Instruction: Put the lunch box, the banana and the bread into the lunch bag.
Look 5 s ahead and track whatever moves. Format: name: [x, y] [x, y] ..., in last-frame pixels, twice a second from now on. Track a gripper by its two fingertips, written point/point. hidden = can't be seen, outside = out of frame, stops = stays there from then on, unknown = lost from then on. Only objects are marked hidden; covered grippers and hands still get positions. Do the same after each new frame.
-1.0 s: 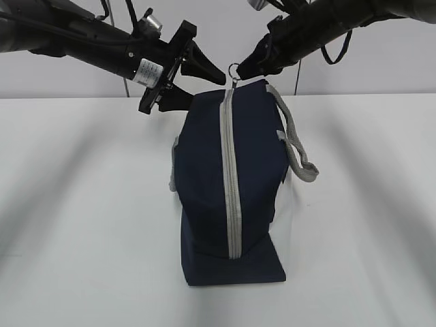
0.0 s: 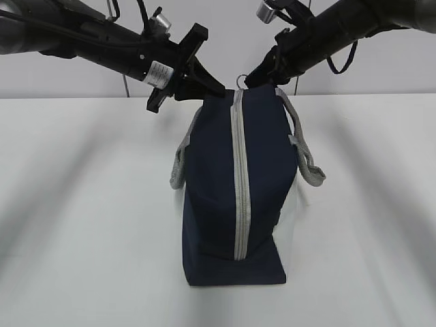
robot's left gripper: [225, 95]/[226, 94] [228, 95]/[228, 95] [231, 93]/[231, 93] [233, 86]/[233, 86] [216, 110]/[234, 95] [179, 83]/[201, 67] [102, 69]/[134, 66] [63, 79]/[99, 82] outside/[4, 146] outside outside
robot's right gripper: [249, 85]/[249, 85] [248, 93]/[248, 93] [246, 106]/[246, 106] [250, 114]/[250, 114] [240, 90]/[248, 84] [269, 65]/[283, 69] [307, 74]/[328, 80] [368, 101]/[396, 105] outside outside outside

